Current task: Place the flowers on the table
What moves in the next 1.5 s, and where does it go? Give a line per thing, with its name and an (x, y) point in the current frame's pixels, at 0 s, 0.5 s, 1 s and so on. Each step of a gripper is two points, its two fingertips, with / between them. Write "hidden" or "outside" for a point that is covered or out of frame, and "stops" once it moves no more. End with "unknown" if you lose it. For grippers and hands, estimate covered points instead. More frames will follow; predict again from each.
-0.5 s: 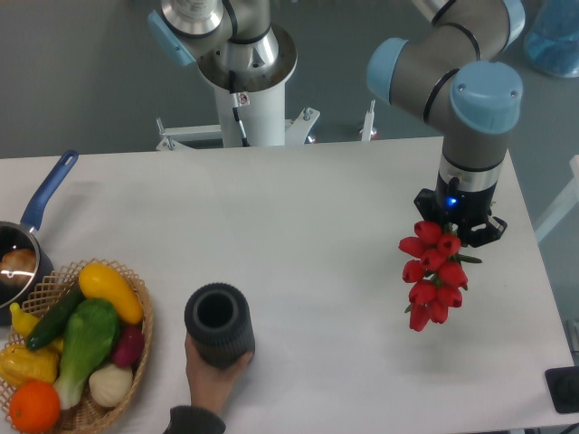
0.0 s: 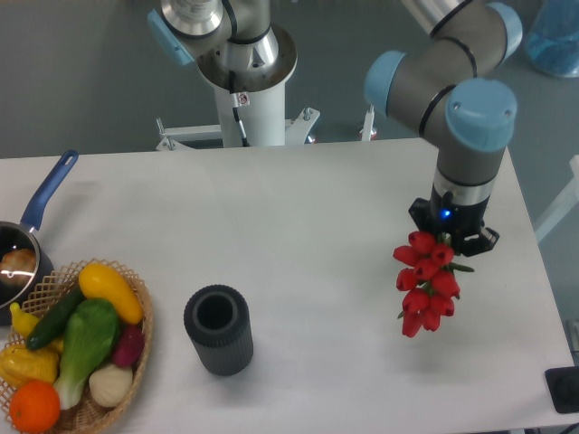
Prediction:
red tulip bouquet: (429, 281) (405, 302) (406, 319) (417, 326)
gripper: (449, 252)/(449, 252) (423, 277)/(415, 273) (444, 285)/(397, 261) (469, 279)/(419, 258)

